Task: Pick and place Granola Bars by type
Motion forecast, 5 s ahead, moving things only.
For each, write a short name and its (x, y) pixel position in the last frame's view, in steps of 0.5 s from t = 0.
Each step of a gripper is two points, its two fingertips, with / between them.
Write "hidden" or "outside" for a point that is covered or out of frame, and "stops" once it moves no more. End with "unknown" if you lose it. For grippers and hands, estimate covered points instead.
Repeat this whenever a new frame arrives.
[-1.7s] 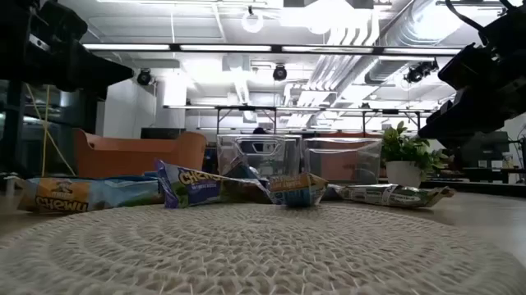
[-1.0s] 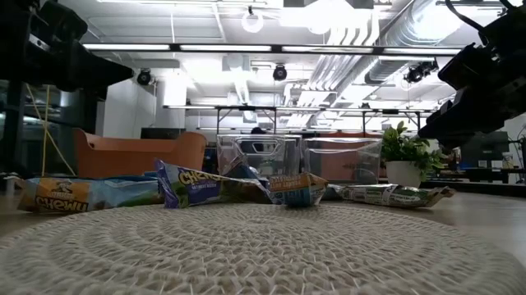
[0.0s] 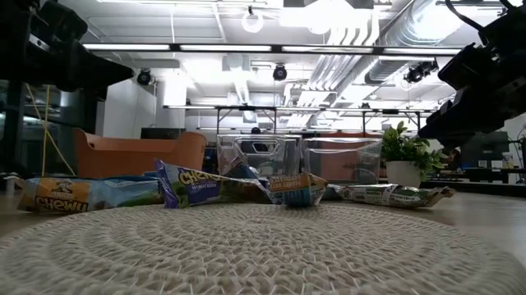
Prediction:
robot's right gripper: (421, 135)/(421, 135) (421, 135)/(421, 135) (421, 135)/(421, 135) (420, 136)/(420, 136) (419, 131)/(419, 131) (406, 72)/(406, 72) (398, 41)/(398, 41) (390, 21)/(390, 21) outside (370, 12)/(370, 12) (398, 77)/(398, 77)

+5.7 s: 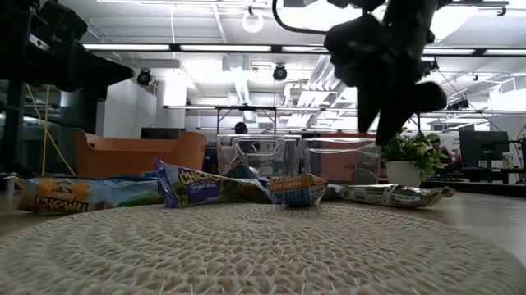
green and white granola bar: (392, 196) (392, 196) (392, 196) (392, 196) (392, 196) (392, 196) (392, 196) (393, 196) (390, 188) (358, 144) (318, 94)
robot's right gripper: (359, 135)/(375, 146) (353, 151)/(373, 164) (306, 121)/(323, 132) (330, 119)/(348, 120) (361, 148)/(381, 150) (362, 170)/(381, 175) (357, 195)/(377, 197) (360, 207)/(375, 206) (364, 200)/(373, 200) (335, 151)/(343, 155) (299, 89)/(306, 94)

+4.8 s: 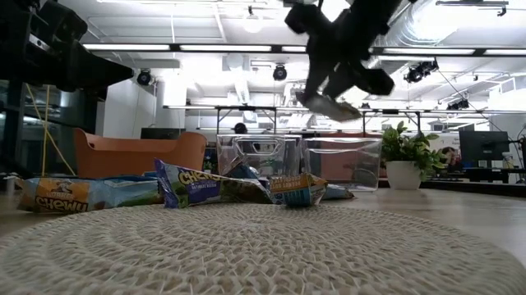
green and white granola bar: (330, 107) (325, 106) (330, 132) (333, 150) (334, 171) (334, 183) stops
robot's right gripper: (303, 102)/(310, 108) (309, 102)/(315, 105) (323, 126)/(329, 128) (323, 152)/(329, 153) (323, 152)/(331, 154) (319, 152)/(333, 155) (314, 149)/(327, 154) (308, 136)/(321, 141) (289, 66)/(295, 78) (296, 53)/(297, 65) (326, 110)/(318, 117)

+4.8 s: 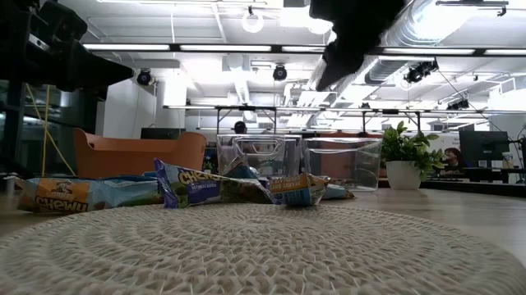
blue and orange granola bar: (316, 192) (316, 192) (317, 192) (317, 192) (318, 192) (324, 191) (326, 179) (284, 75) hidden hidden (284, 58)
robot's right gripper: (322, 84)/(318, 93) (323, 134)/(307, 137) (336, 170)/(318, 168) (335, 183)/(317, 180) (338, 198)/(321, 194) (342, 202)/(330, 199) (341, 196)/(338, 196) (280, 56)/(280, 68) outside (220, 2)/(222, 8) (306, 64)/(311, 64)

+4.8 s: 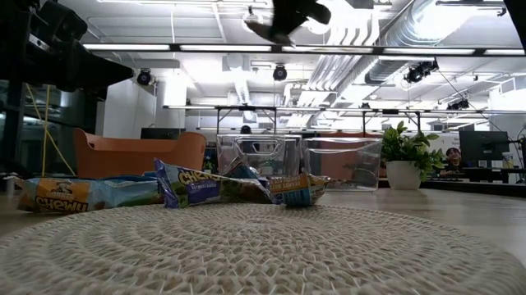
blue and orange granola bar: (270, 33) (306, 97) (335, 153) (336, 175) (339, 181) stops
robot's right gripper: (272, 43)/(277, 45) (332, 100)/(337, 98) (332, 149)/(337, 149) (324, 148)/(338, 148) (298, 86)/(310, 92) (286, 39)/(299, 53) (291, 15)/(307, 33) (291, 41)/(311, 61) (279, 124)/(310, 140) (274, 153)/(316, 168) (280, 193)/(325, 203)

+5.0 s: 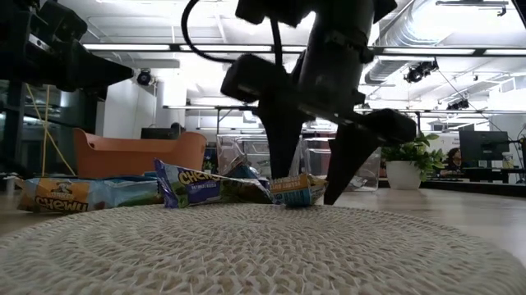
blue and orange granola bar: (298, 190) (300, 190) (307, 190) (284, 124) (263, 58) (298, 80) (330, 131) (340, 161) (339, 179) stops
robot's right gripper: (280, 193)/(325, 203) (287, 206)/(325, 213) (298, 208)/(320, 211) (278, 137)/(290, 142) (255, 56)/(261, 62) (292, 77)/(296, 80) (331, 130)/(335, 131) (336, 155)/(341, 156) (312, 138)/(323, 144) (271, 70)/(281, 81) (255, 35)/(266, 53)

